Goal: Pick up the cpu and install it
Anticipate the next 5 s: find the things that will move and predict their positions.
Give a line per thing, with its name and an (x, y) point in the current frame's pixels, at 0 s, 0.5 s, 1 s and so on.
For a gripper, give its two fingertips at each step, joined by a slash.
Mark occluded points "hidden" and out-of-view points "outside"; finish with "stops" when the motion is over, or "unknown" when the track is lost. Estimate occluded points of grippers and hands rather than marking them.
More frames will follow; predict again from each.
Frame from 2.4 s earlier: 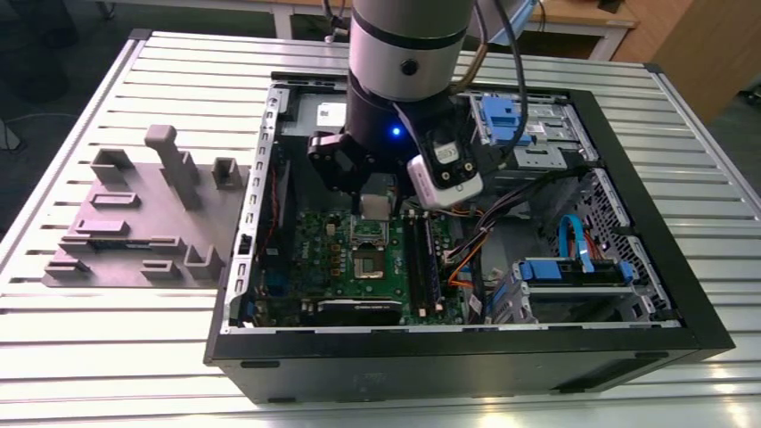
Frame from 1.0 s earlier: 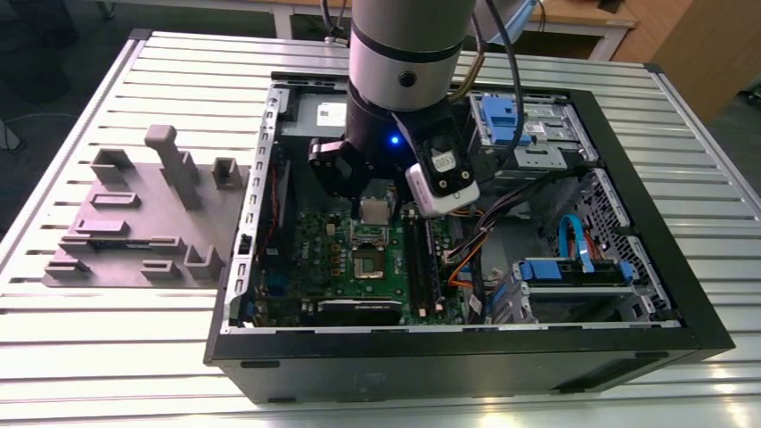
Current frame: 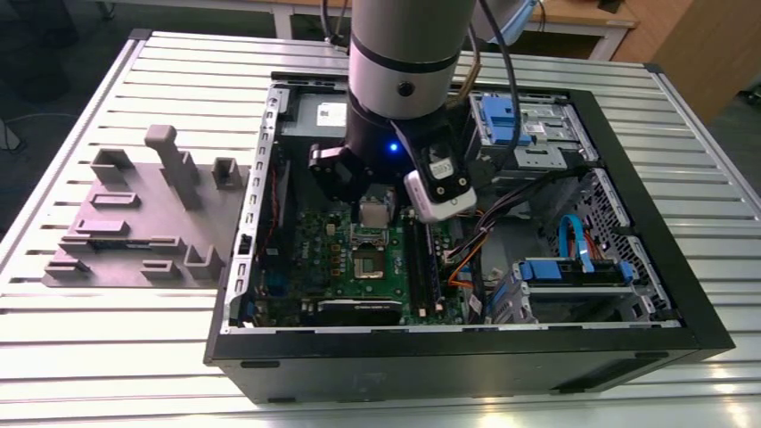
silver CPU chip: (373, 215) (374, 217) (374, 219) (375, 220) (378, 224) (378, 230) (378, 237) (377, 245) (376, 252) (376, 257) (375, 258)
gripper: (393, 220)/(360, 219) (394, 225)/(361, 223) (394, 224)/(361, 223) (394, 224)/(361, 223) (397, 228)/(365, 227) (396, 233)/(365, 233) (396, 244)/(365, 244) (396, 251)/(364, 251) (395, 256)/(364, 256) (394, 260)/(364, 260) (394, 264)/(364, 263)

